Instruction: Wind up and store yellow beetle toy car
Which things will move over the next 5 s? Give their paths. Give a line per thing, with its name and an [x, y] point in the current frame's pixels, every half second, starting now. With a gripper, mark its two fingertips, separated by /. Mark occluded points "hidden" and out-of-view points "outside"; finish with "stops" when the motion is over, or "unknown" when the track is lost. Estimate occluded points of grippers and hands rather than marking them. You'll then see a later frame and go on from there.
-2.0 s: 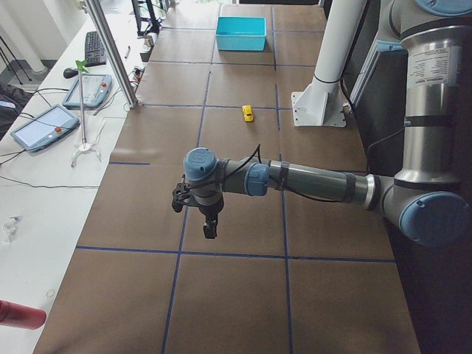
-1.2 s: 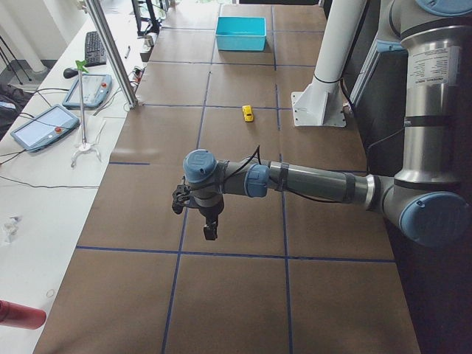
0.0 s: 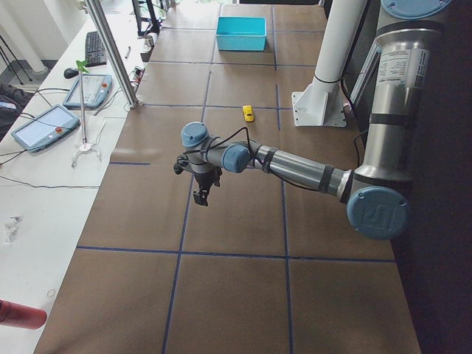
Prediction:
yellow beetle toy car: [248, 113] [248, 113] [248, 113] [248, 113] [248, 113] [248, 113] [248, 113] [248, 113] [248, 113] [246, 112] [238, 109]
robot's left gripper: [205, 205]/[216, 187] [206, 172]/[220, 159] [215, 143]/[230, 132] [227, 115]/[242, 106] [237, 93]/[252, 86] [237, 96]/[253, 94] [233, 106]/[249, 105] [234, 109]/[250, 107] [239, 109]/[254, 106] [244, 110]/[252, 109] [238, 106]/[247, 106]

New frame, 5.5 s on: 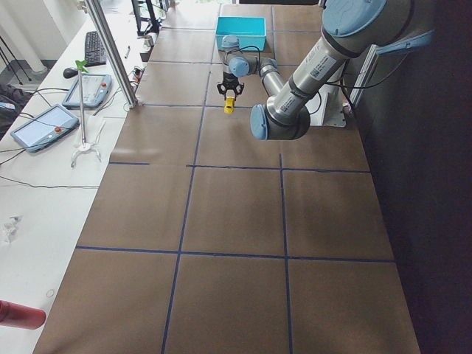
yellow beetle toy car: [229, 105] [230, 103] [230, 102] [230, 102] [231, 103] [231, 105] [231, 109] [231, 113] [231, 117] [231, 119] [231, 121]
robot's left gripper: [226, 100]/[235, 100] [225, 96]/[234, 96] [225, 96]/[234, 96] [227, 97]/[236, 97] [227, 97]/[236, 97] [227, 99]/[235, 99] [225, 103]/[234, 102] [226, 107]/[235, 107] [227, 113]/[236, 113] [226, 119]/[235, 119] [226, 120]/[236, 120]

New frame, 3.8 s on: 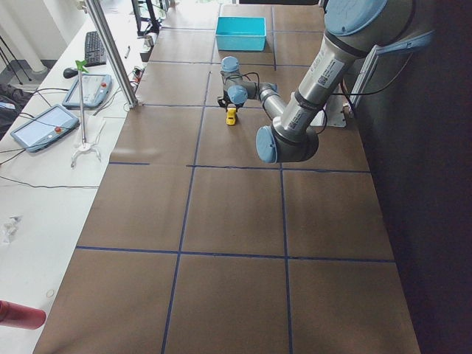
yellow beetle toy car: [231, 116] [231, 118] [231, 120] [233, 111] [240, 78] [243, 55] stops
robot's left gripper: [227, 112]/[236, 111] [226, 117]/[235, 117] [226, 120]/[236, 120] [223, 118]/[239, 119] [221, 119]/[237, 119] [216, 122]/[233, 122] [212, 124]/[228, 124] [199, 131]/[216, 127] [193, 137]/[210, 130] [180, 174]/[197, 161] [199, 232]/[209, 209]
robot's right gripper: [236, 0]/outside [236, 0]/outside [236, 0]/outside [236, 0]/outside [236, 0]/outside [236, 0]/outside [236, 0]/outside outside [233, 1]/outside [230, 8]/[225, 3] [235, 20]/[226, 15]

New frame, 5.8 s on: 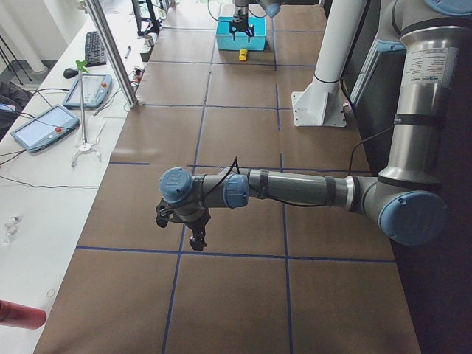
yellow beetle toy car: [243, 55] [243, 55] [243, 55] [243, 53] [244, 49] [244, 45] [246, 35] [247, 23] [246, 27] [246, 32] [245, 35]
robot's left gripper: [204, 245]/[208, 219] [204, 247]/[208, 221] [204, 249]/[208, 223] [203, 253]/[207, 228] stops
robot's right gripper: [248, 44]/[234, 43] [249, 52]/[235, 51] [249, 53]/[236, 52] [250, 55]/[237, 54] [249, 57]/[240, 56] [247, 55]/[240, 54] [249, 37]/[242, 36] [250, 23]/[243, 23] [247, 29]/[241, 29] [246, 36]/[240, 36] [246, 39]/[240, 39]

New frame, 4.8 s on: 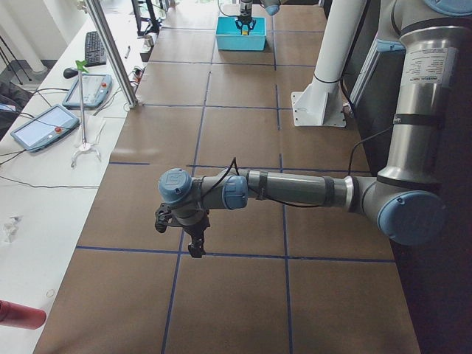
robot's right gripper: [247, 39]/[241, 38] [246, 40]/[240, 39] [248, 38]/[237, 37] [249, 25]/[236, 24] [247, 9]/[237, 6] outside outside outside stops

